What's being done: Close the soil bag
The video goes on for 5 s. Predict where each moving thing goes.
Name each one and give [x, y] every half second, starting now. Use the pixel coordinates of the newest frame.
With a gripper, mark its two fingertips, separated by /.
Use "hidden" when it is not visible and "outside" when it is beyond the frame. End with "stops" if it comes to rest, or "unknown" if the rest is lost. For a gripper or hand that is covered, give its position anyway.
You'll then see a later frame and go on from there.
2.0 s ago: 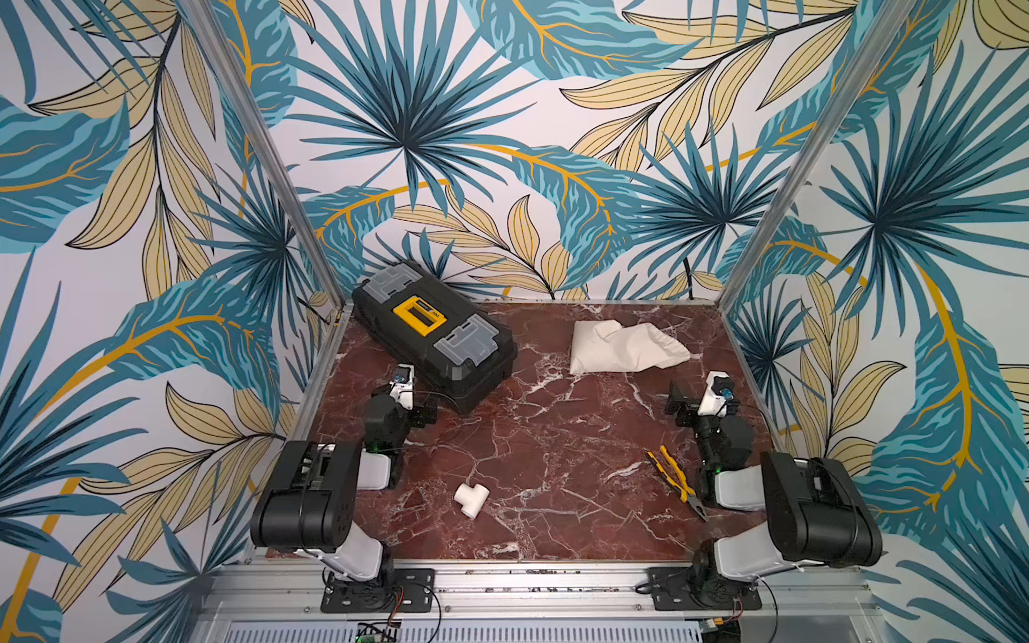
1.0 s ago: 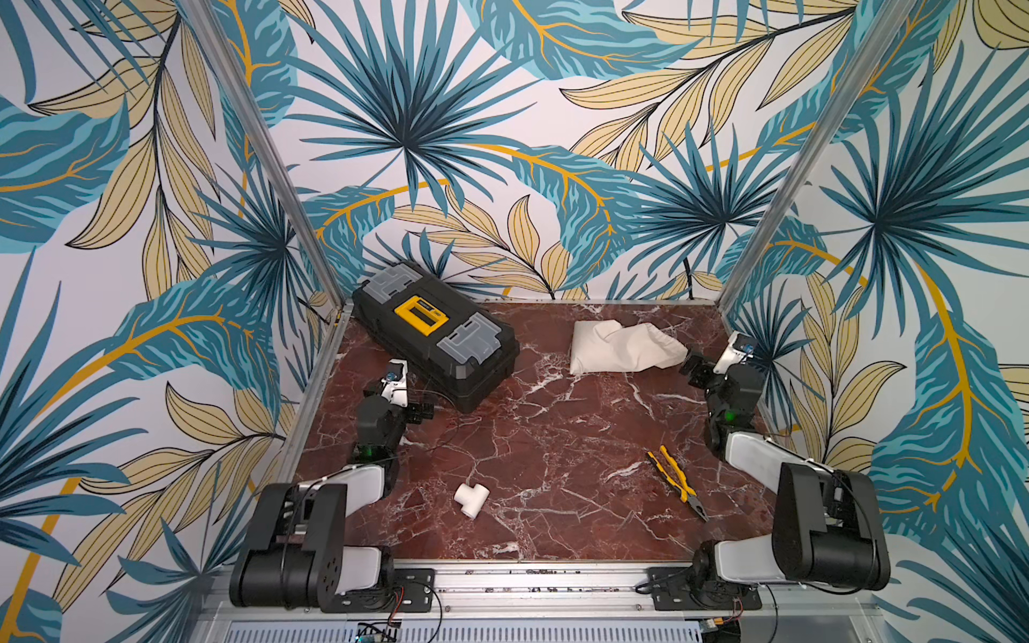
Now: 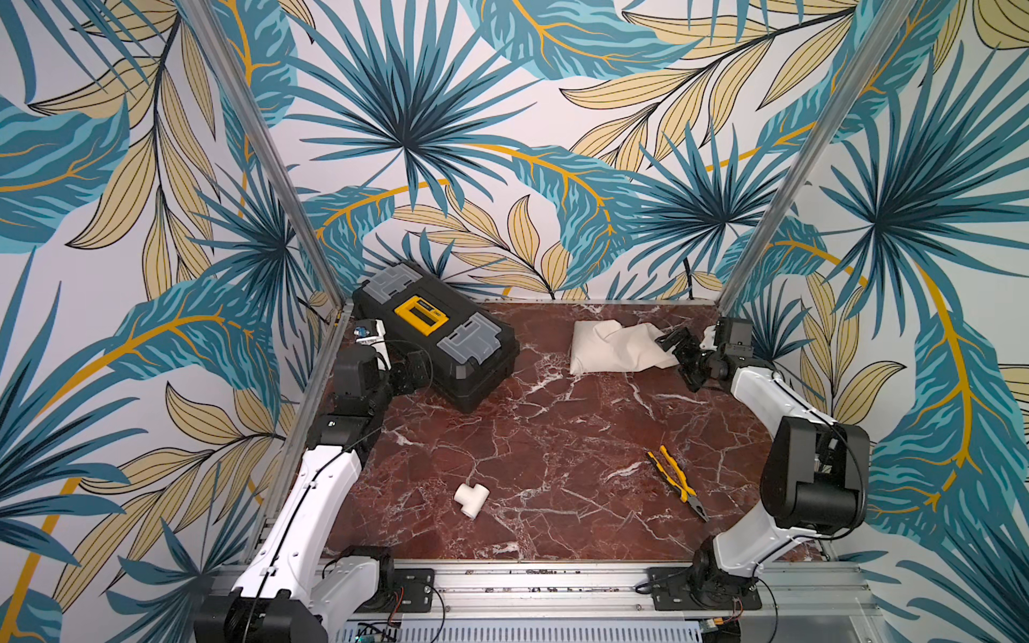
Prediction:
cream cloth drawstring bag: [624, 347] [622, 347] [619, 347] [618, 346] [616, 344] [626, 324] [621, 317] [586, 322] [582, 323] [543, 360] [534, 392]
robot's left gripper: [380, 361]/[423, 354] [435, 338]/[472, 339] [468, 337]/[502, 341] [473, 334]/[507, 336] [473, 337]/[506, 339] [468, 341]/[502, 343] [465, 350]/[499, 352] [464, 354]/[498, 355] [462, 364]/[495, 365] [461, 364]/[494, 365] [456, 362]/[488, 361]
robot's right gripper: [657, 341]/[675, 370] [657, 335]/[670, 366] [653, 345]/[663, 373] [657, 346]/[662, 359] [661, 342]/[662, 343] [649, 295]/[650, 296] [635, 289]/[636, 289] [605, 286]/[605, 285] [590, 299]/[591, 298] [557, 333]/[557, 332] [541, 373]/[541, 372]

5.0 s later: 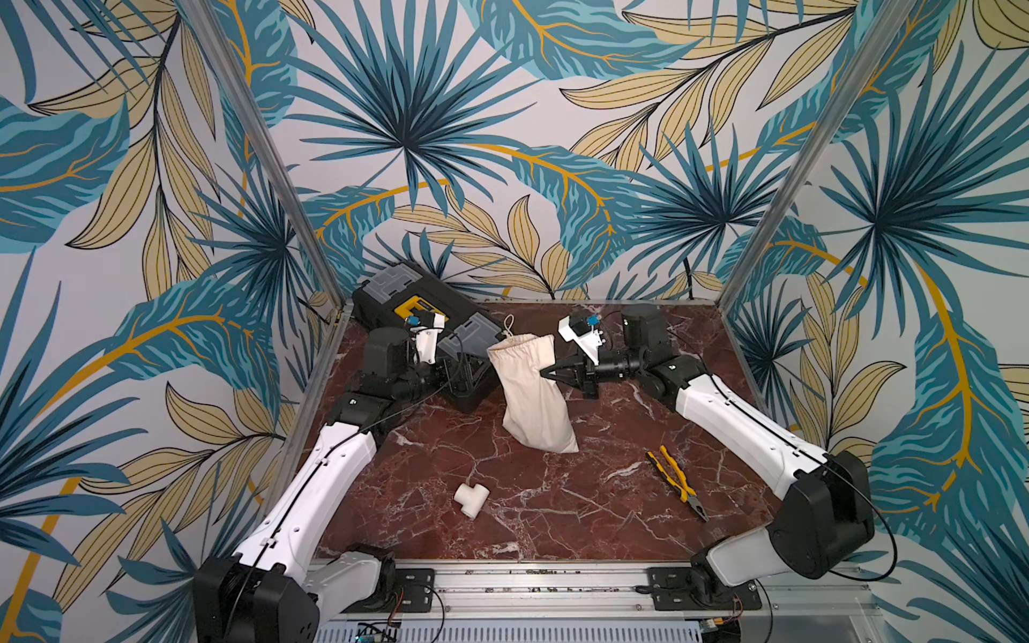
cream cloth drawstring bag: [534, 392] [531, 418] [532, 422] [532, 425] [531, 427] [531, 429] [534, 425] [535, 418] [543, 410] stops
robot's left gripper: [456, 362]/[488, 361] [461, 366]/[491, 363] [473, 370]/[499, 366] [487, 378]/[508, 375] [495, 384]/[510, 382] [506, 385]/[506, 385] [508, 386]/[508, 386] [511, 375]/[511, 374] [531, 376]/[532, 376] [530, 380]/[531, 380] [529, 384]/[529, 384]
robot's right gripper: [541, 373]/[541, 372] [543, 401]/[543, 399] [550, 408]/[550, 407] [551, 415]/[551, 413] [551, 424]/[551, 423] [552, 431]/[552, 429] [557, 420]/[563, 407] [589, 347]/[614, 331] [559, 344]/[580, 338] [558, 372]/[581, 356] [561, 351]/[586, 328]

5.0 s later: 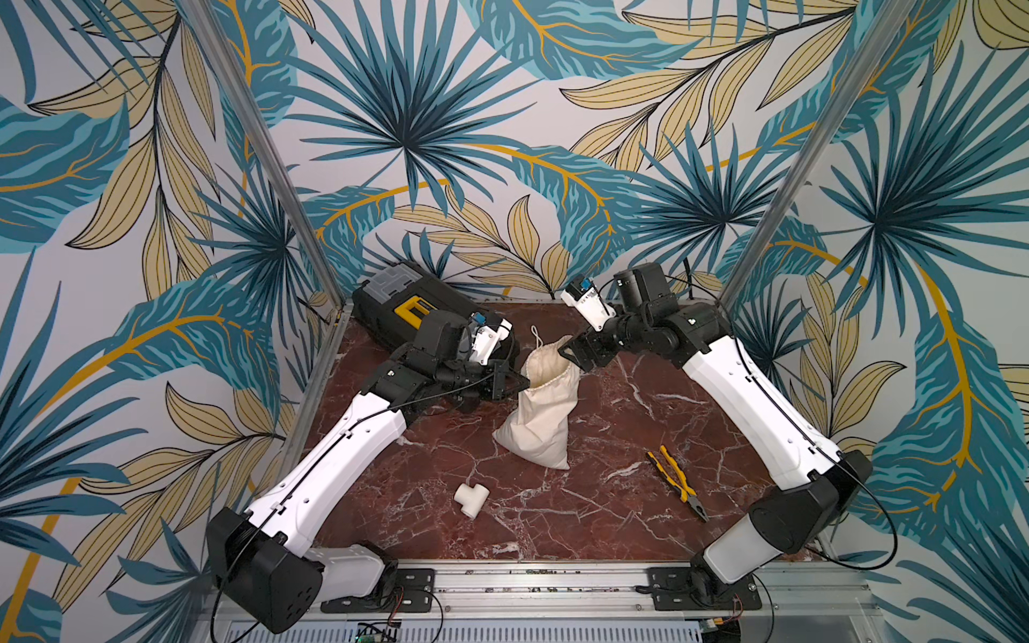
cream cloth drawstring bag: [542, 407] [540, 410] [540, 413] [542, 410] [550, 398] [558, 377] [563, 387] [568, 390] [568, 392] [570, 389] [549, 407]
robot's left gripper: [528, 384]/[529, 384] [526, 395]/[527, 395] [525, 401]/[525, 401] [524, 398]/[525, 398] [522, 372]/[537, 374] [510, 376]/[533, 374] [514, 383]/[544, 376] [539, 377]/[574, 370] [529, 398]/[565, 386] [554, 386]/[558, 384] [537, 378]/[538, 378]
robot's right gripper: [560, 352]/[585, 328] [550, 368]/[563, 336] [543, 361]/[551, 329] [542, 358]/[544, 349] [562, 335]/[563, 334] [566, 336]/[567, 335] [568, 333]/[569, 333] [572, 328]/[573, 329] [572, 328]/[573, 328] [582, 329]/[583, 329] [588, 356]/[589, 356]

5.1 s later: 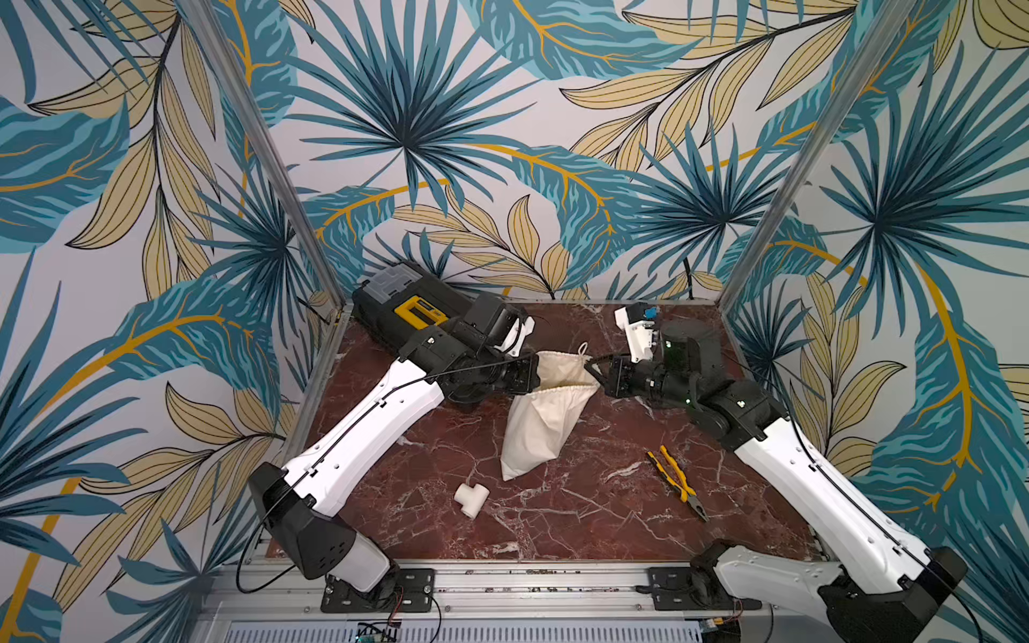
cream cloth drawstring bag: [545, 410] [544, 431] [545, 430] [545, 428] [555, 423] [553, 423] [562, 401] [557, 411] stops
robot's left gripper: [538, 383]/[539, 383] [542, 402]/[544, 403] [543, 403]/[544, 403] [535, 399]/[547, 400] [540, 408]/[553, 410] [554, 412]/[555, 412] [532, 375]/[534, 375] [523, 390]/[524, 391] [521, 391]/[523, 391] [527, 391]/[528, 392] [531, 386]/[532, 386]
robot's right gripper: [586, 364]/[589, 364] [559, 370]/[576, 359] [567, 391]/[581, 380] [565, 374]/[567, 373] [571, 359]/[572, 359] [573, 357]/[574, 357] [593, 351]/[594, 351] [584, 368]/[597, 367] [575, 373]/[589, 372] [567, 363]/[585, 358] [566, 389]/[581, 381]

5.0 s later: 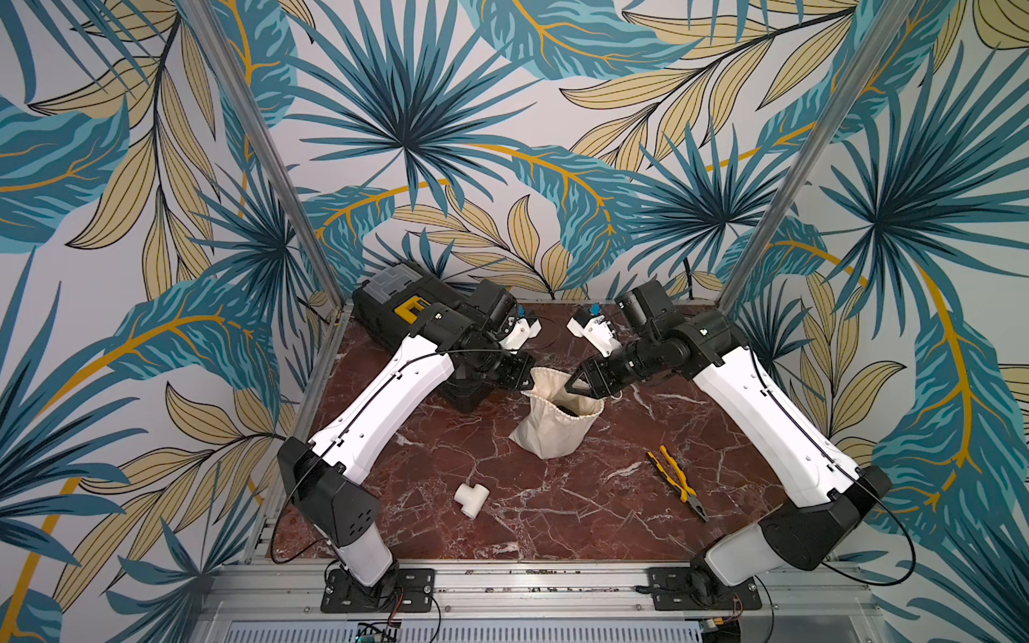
cream cloth drawstring bag: [556, 413] [551, 407] [553, 402] [550, 394] [545, 386] [544, 386] [545, 387] [545, 387] [545, 387] [572, 386] [576, 385]
robot's left gripper: [531, 386]/[532, 386] [527, 386]/[540, 388] [527, 388]/[536, 390] [520, 359]/[521, 359] [523, 365]/[524, 365] stops
robot's right gripper: [567, 389]/[580, 382] [571, 366]/[572, 366] [576, 361]/[577, 361] [581, 348]/[582, 348] [582, 339]/[601, 334] [583, 358]/[597, 355] [575, 368]/[590, 364] [581, 381]/[598, 376] [589, 380]/[594, 378] [630, 329]/[631, 329] [623, 319]/[624, 319]

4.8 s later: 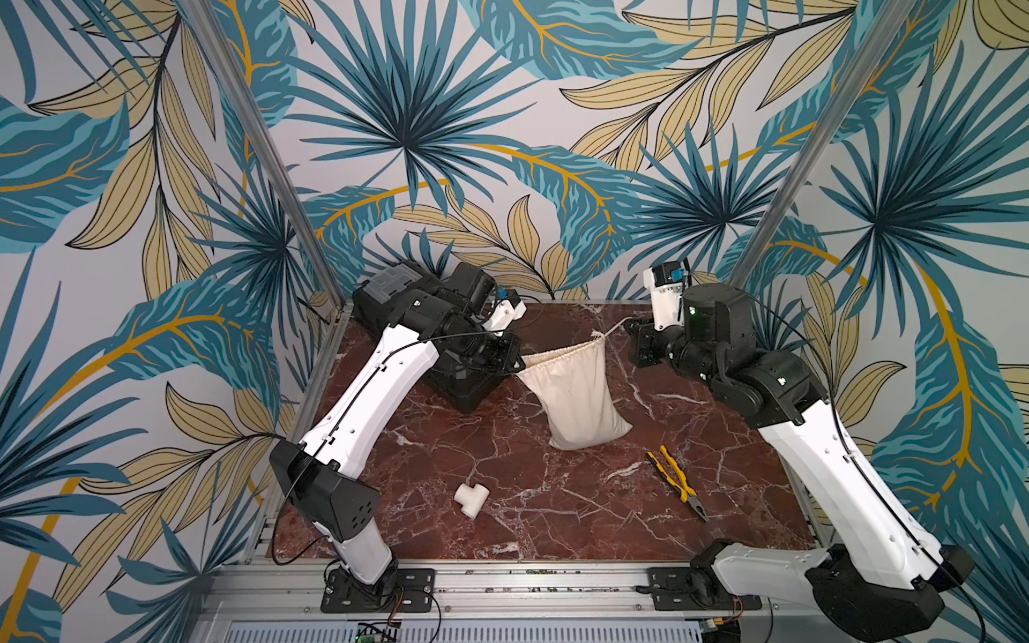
cream cloth drawstring bag: [576, 394] [576, 372] [570, 362] [582, 346] [568, 353] [543, 379] stops
robot's left gripper: [522, 369]/[523, 369] [514, 371]/[529, 373] [498, 335]/[536, 343] [532, 326]/[565, 345] [546, 293]/[577, 320] [561, 308]/[585, 341] [558, 318]/[579, 349] [563, 323]/[575, 337] [569, 319]/[577, 328] [570, 313]/[576, 320] [570, 314]/[572, 316]
robot's right gripper: [628, 322]/[629, 322] [603, 300]/[604, 300] [610, 274]/[611, 274] [609, 268]/[610, 268] [600, 274]/[601, 274] [578, 303]/[578, 303] stops

